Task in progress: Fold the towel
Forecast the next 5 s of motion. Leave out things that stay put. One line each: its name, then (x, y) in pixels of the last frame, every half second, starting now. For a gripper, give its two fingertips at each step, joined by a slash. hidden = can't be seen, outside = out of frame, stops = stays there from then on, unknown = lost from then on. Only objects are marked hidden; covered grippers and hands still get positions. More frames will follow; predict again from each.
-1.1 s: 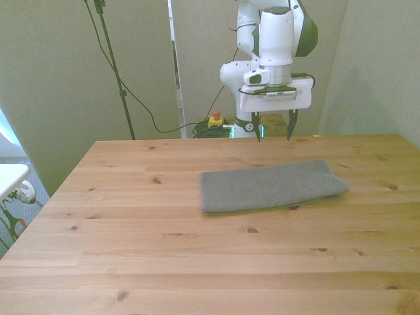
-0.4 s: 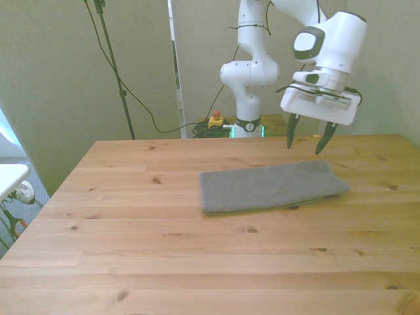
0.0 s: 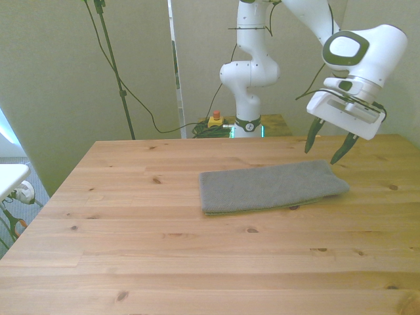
grey towel: (270, 187) (270, 187) (270, 187) (270, 187) (270, 187) (270, 187) (271, 187) (271, 186) (261, 182) (249, 181) (242, 181)
gripper: (310, 152)/(334, 162) (329, 161)/(350, 172) (319, 166)/(339, 178) (308, 167)/(328, 180) (312, 169)/(329, 179) (315, 172)/(324, 178) (321, 173)/(321, 174) (317, 162)/(317, 162) (290, 147)/(290, 147) (263, 141)/(263, 141) (240, 147)/(240, 147)

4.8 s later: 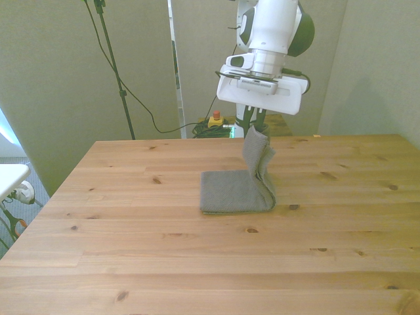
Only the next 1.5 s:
gripper: (249, 142)/(249, 142) (239, 148)/(239, 148) (235, 145)/(243, 147) (232, 145)/(251, 149)

